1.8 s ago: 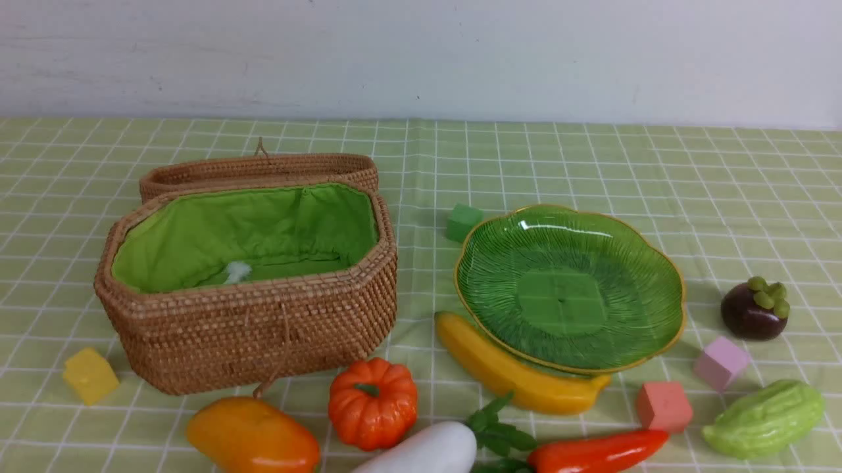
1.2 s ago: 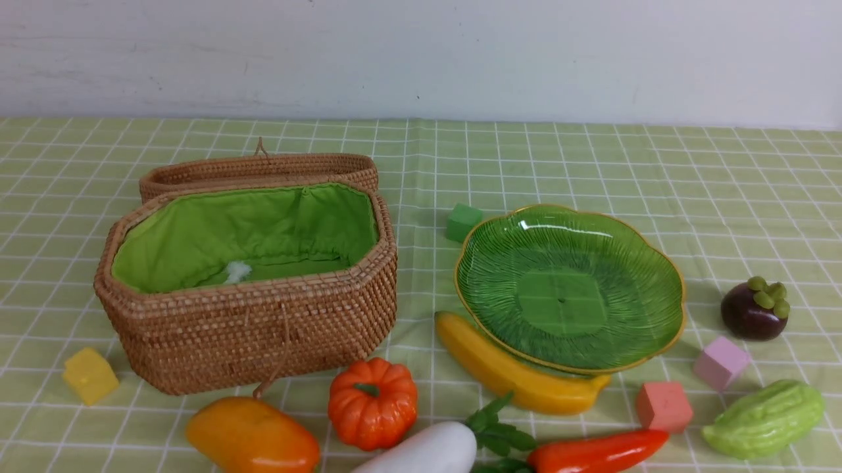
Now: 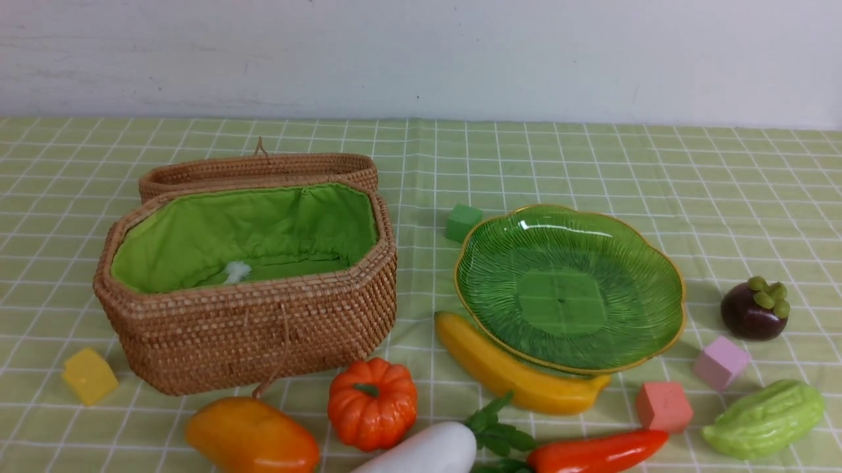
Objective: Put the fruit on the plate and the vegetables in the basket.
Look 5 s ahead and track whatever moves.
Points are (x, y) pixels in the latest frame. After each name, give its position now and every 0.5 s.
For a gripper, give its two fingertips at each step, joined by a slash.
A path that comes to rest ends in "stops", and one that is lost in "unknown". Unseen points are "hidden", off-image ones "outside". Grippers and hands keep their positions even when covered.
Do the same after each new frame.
orange mango: (253, 438) (253, 438) (253, 438) (253, 438) (253, 438) (253, 438) (245, 443) (240, 444) (319, 355) (485, 263) (571, 277)
robot's left gripper: outside outside (35, 402)/(70, 378) outside/(196, 428) (168, 471)/(243, 421) (196, 444)/(259, 391) (213, 468)/(273, 418) (211, 468)/(270, 431) (294, 382)/(361, 374) (489, 198)/(544, 217) (568, 260)/(621, 288)

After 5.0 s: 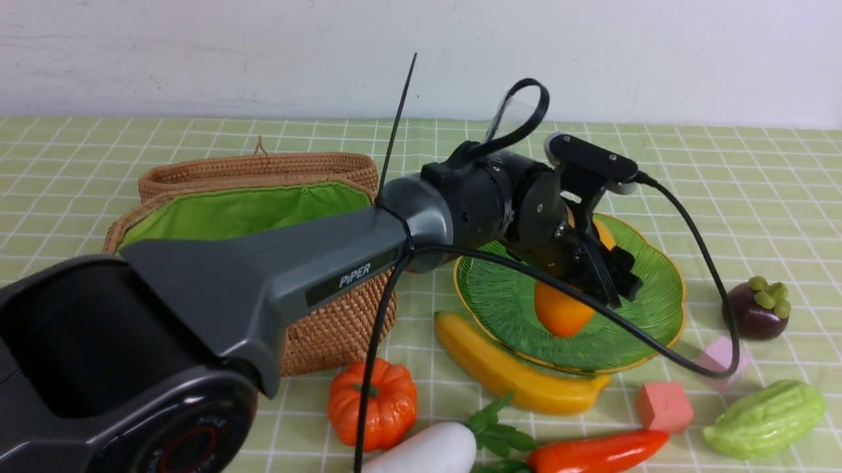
orange mango: (571, 277) (561, 288) stops
white radish with leaves: (432, 452) (432, 452) (432, 452) (432, 456) (453, 377) (276, 170) (246, 179) (266, 247) (274, 275) stops
small orange pumpkin: (372, 403) (372, 403) (372, 403) (372, 403) (372, 403) (372, 403) (372, 403) (372, 403) (372, 403) (372, 403) (374, 376)
robot's left gripper: (568, 260)/(621, 288) (511, 203)/(580, 237) (398, 363)/(448, 414) (405, 461)/outside (424, 417)/(464, 469) (246, 91)/(296, 142) (207, 218)/(252, 246) (214, 199)/(270, 226) (380, 255)/(436, 280) (353, 367)/(412, 389) (359, 395)/(395, 409)

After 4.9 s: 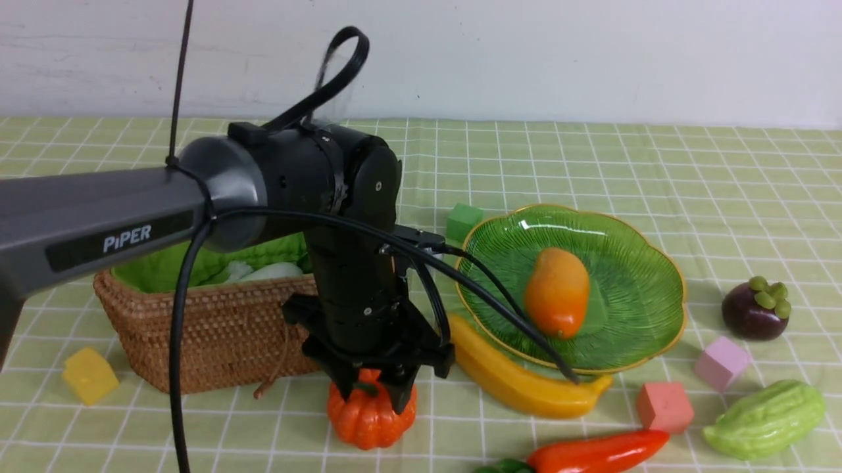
small orange pumpkin: (372, 403) (381, 266) (368, 170) (270, 235) (238, 255) (232, 259) stops
red-orange carrot with leaves: (583, 456) (583, 456) (583, 456) (583, 456) (583, 456) (583, 456) (583, 460) (487, 273) (332, 140) (254, 243) (274, 265)
robot's left gripper: (356, 389)/(403, 406) (386, 382)/(391, 384) (298, 120)/(304, 122) (237, 214)/(248, 214) (264, 216)/(334, 206) (519, 354)/(577, 403) (554, 444)/outside (570, 320)/(604, 363) (219, 115)/(257, 142) (215, 220)/(250, 263) (161, 162)/(206, 201)

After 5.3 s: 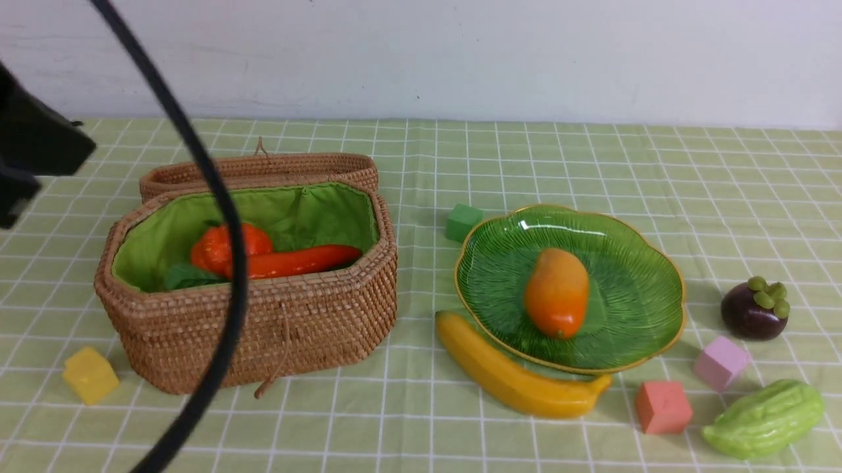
robot's left gripper: (55, 150)/(57, 152) outside outside outside outside stops
robot's right gripper: outside outside outside outside outside outside outside outside outside outside (795, 365)/(836, 393)

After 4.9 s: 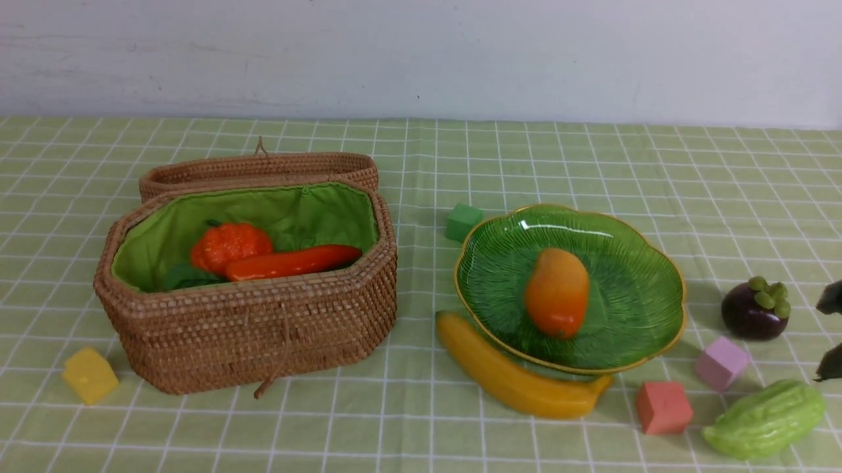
green bitter gourd: (766, 419) (770, 426) (749, 335) (524, 132) (281, 182) (299, 225) (315, 230) stops
dark purple mangosteen: (755, 310) (755, 310) (755, 310) (755, 310) (755, 310) hidden hidden (755, 310) (755, 310) (756, 310) (766, 247)
robot's right gripper: (827, 366)/outside (737, 384)/(806, 439) (761, 375)/(816, 409) (484, 84)/(528, 91) (195, 178)/(237, 153) (258, 223)/(306, 196) (354, 159)/(404, 122) (829, 94)/outside (769, 235)/(839, 269) (729, 288)/(787, 320) (732, 280)/(784, 309)

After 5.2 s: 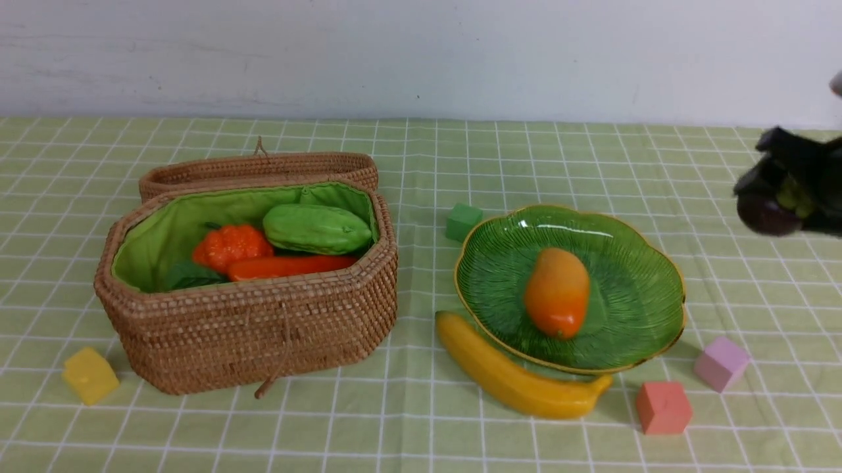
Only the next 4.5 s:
dark purple mangosteen: (772, 205) (639, 254) (626, 256) (618, 323) stops
yellow banana: (516, 377) (516, 377) (516, 377) (516, 377) (516, 377) (517, 379) (517, 386) (505, 411) (510, 359) (547, 223)
robot's right gripper: (739, 185)/(789, 218) (580, 245)/(630, 249) (588, 248)/(644, 247) (593, 253)/(644, 230) (498, 395)/(504, 336) (501, 423)/(507, 367) (513, 434)/(525, 380) (497, 438)/(510, 386) (506, 431)/(505, 398) (507, 230)/(533, 236)

